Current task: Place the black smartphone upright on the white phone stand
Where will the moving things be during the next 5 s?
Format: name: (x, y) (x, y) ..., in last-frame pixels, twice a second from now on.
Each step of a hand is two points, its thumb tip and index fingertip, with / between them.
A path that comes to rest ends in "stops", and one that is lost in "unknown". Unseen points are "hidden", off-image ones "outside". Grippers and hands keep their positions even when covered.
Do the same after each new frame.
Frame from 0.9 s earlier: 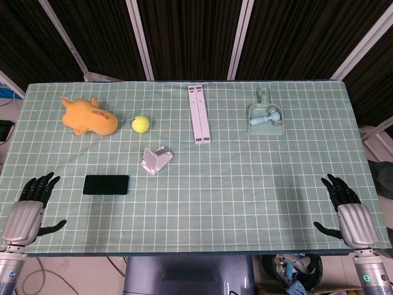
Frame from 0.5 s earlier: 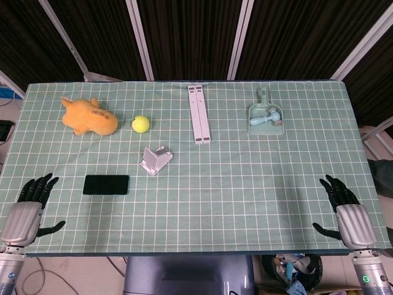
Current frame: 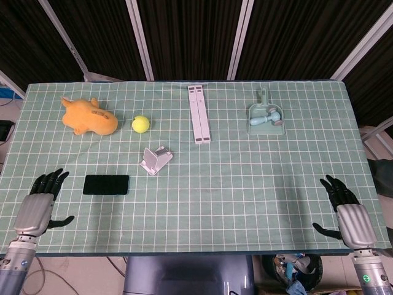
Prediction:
black smartphone: (106, 185) (106, 185) (106, 185) (106, 185) (106, 185) (106, 185) (106, 185) (106, 185) (106, 183) (112, 174) (126, 158)
left robot hand: (74, 217)/(69, 172) (85, 206)/(86, 166) (97, 201)/(101, 167) (104, 199)/(108, 169) (107, 199)/(110, 171) (107, 197)/(111, 171) (108, 196)/(112, 171) (108, 196)/(112, 170) (109, 194)/(112, 169) (114, 187)/(116, 162) (131, 170)/(125, 146)

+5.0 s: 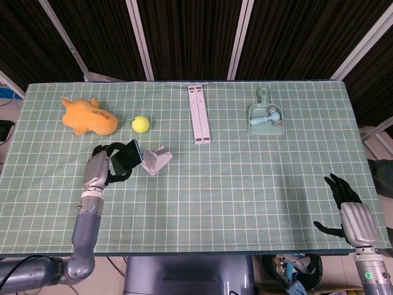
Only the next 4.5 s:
black smartphone: (126, 158) (138, 155) (142, 154) (147, 152) (150, 152) (150, 154) stops
left robot hand: (131, 170)/(125, 146) (145, 167)/(138, 146) (149, 164)/(139, 146) (154, 163)/(145, 145) (157, 161)/(147, 144) (157, 162)/(148, 146) (157, 164)/(149, 147) (158, 165)/(149, 147) (158, 166)/(144, 146) (157, 167)/(138, 143)

